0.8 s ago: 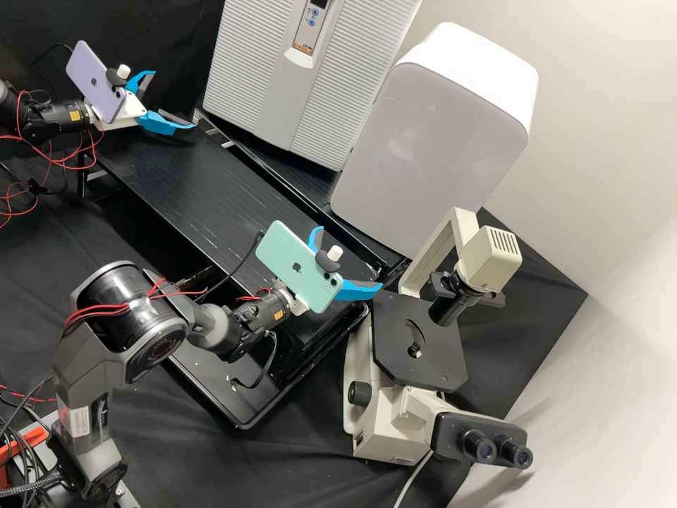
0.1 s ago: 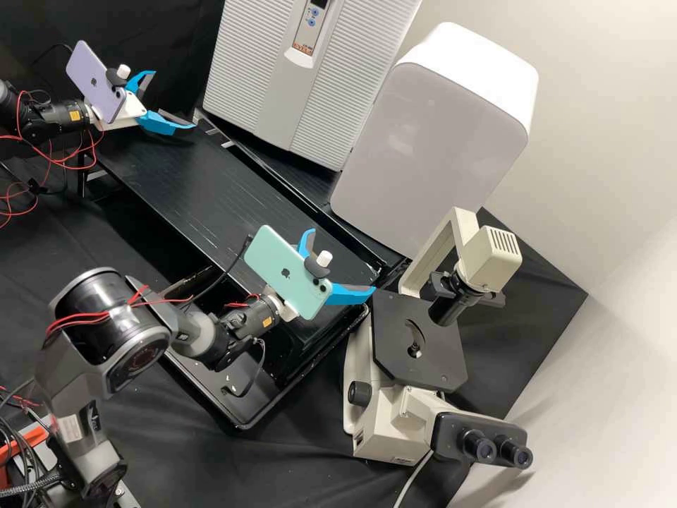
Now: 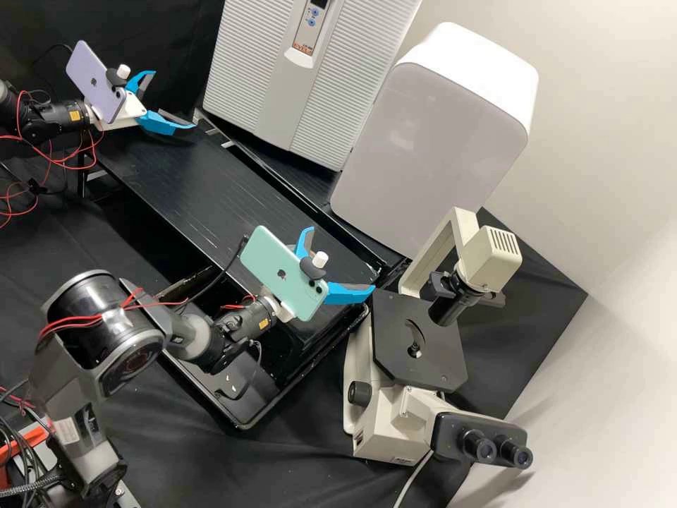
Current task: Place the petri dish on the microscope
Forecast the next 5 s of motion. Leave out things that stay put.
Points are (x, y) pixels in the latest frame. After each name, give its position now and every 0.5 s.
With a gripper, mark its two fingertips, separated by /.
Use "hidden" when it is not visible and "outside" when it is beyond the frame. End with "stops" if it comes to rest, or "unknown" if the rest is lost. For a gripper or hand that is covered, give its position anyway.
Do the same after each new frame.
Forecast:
right gripper: (314, 226)/(374, 286) (279, 214)/(348, 268) (265, 215)/(336, 264) (263, 222)/(332, 269) (264, 226)/(331, 272) (266, 228)/(332, 274) (266, 230)/(333, 276) (271, 232)/(337, 279) (278, 235)/(338, 276) (282, 236)/(336, 273) (284, 237)/(336, 274)

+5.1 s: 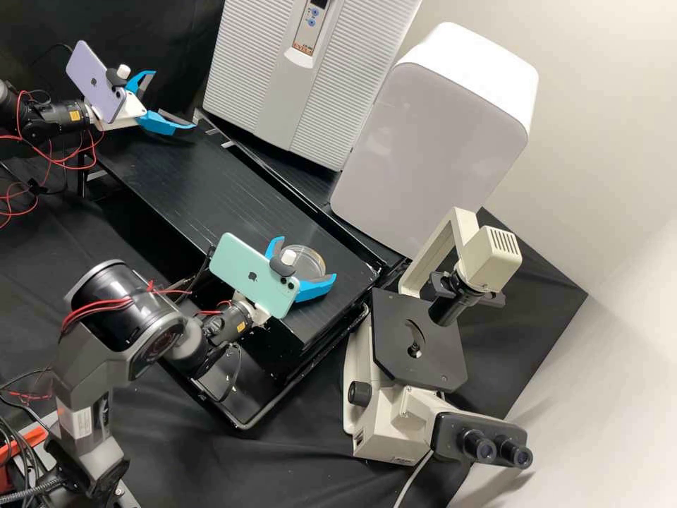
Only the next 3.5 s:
clear round petri dish: (300, 267) (326, 276) (378, 309) (402, 320) (414, 326) (414, 328) (416, 334) (415, 338)
right gripper: (285, 237)/(336, 274) (312, 245)/(362, 290) (369, 275)/(413, 326) (393, 287)/(436, 338) (406, 292)/(449, 344) (404, 293)/(450, 348) (400, 303)/(449, 373) (391, 307)/(441, 383)

